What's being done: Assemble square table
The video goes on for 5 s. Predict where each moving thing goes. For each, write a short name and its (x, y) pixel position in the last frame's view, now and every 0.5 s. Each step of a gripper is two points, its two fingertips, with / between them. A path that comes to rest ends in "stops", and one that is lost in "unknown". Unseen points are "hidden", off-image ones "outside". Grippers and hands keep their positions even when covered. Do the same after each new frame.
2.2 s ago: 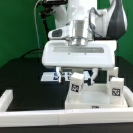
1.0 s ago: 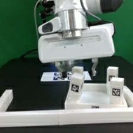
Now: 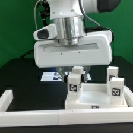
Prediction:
white table leg: (74, 88) (73, 88) (75, 88) (76, 89) (76, 89) (76, 89) (76, 89) (76, 89) (78, 90) (80, 90) (80, 90)
white square tabletop with attached legs: (96, 97) (96, 97) (98, 97) (99, 97) (99, 97) (99, 97) (99, 97) (99, 97) (100, 97) (101, 98) (101, 98)
gripper: (65, 82)/(84, 81) (71, 81)/(80, 82) (74, 81)/(79, 83) (79, 82)/(79, 84) (79, 80)/(88, 84) (74, 81)/(91, 83) (68, 84)/(92, 84) (68, 84)/(92, 84) (76, 84)/(85, 85) (82, 84)/(86, 86) (86, 84)/(88, 87)

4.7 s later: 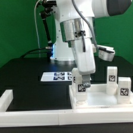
white table leg: (81, 90) (79, 90) (79, 90) (79, 90) (80, 91) (81, 91) stops
gripper: (86, 84)/(87, 86) (85, 84)/(92, 88) (77, 85)/(98, 86) (67, 86)/(90, 85) (74, 86)/(83, 86) (80, 86)/(86, 88) (82, 86)/(84, 89) (79, 87)/(94, 91) (74, 88)/(96, 90) (70, 89)/(95, 88) (77, 88)/(87, 89)

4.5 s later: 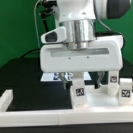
white table leg: (80, 92) (80, 92) (81, 92) (81, 92) (81, 92) (81, 92) (82, 92) stops
gripper: (70, 89)/(95, 88) (77, 88)/(87, 89) (81, 88)/(85, 91) (81, 87)/(83, 92) (74, 87)/(92, 91) (69, 87)/(94, 88) (75, 88)/(86, 89) (76, 87)/(82, 90) (80, 86)/(79, 90) (80, 84)/(82, 92) (77, 84)/(91, 91)

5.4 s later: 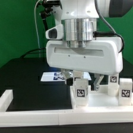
gripper: (71, 85)/(93, 90) (75, 86)/(88, 89) (79, 86)/(83, 89) (83, 86)/(79, 90) (84, 85)/(83, 92) (80, 84)/(91, 92) (74, 85)/(94, 92) (80, 87)/(87, 90) (84, 87)/(84, 91) (87, 88)/(82, 91) (90, 87)/(85, 93)

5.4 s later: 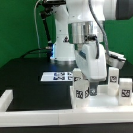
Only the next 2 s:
gripper: (87, 86)/(93, 93) (72, 88)/(92, 93) (77, 89)/(84, 92) (80, 88)/(80, 92) (81, 88)/(78, 92)

